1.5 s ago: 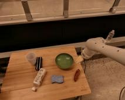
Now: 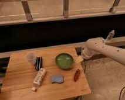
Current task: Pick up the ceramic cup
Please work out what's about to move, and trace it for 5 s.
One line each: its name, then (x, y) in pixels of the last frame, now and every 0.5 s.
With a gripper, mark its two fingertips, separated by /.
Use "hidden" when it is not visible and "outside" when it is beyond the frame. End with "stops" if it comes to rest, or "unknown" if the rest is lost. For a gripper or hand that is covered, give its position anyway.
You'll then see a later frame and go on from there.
robot's right gripper: (76, 63)/(85, 57) (76, 63)/(85, 57) (74, 59)/(83, 52) (66, 55)/(74, 48) (66, 55)/(74, 48) (65, 55)/(72, 46) (53, 54)/(59, 44) (40, 52)/(47, 43) (35, 50)/(43, 41) (35, 55)/(42, 47) (32, 58)/(39, 50)

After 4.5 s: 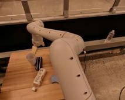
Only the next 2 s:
robot's right gripper: (35, 55)/(42, 47) (32, 58)/(39, 50) (30, 56)/(37, 48) (32, 56)/(39, 49) (34, 57)/(38, 52)

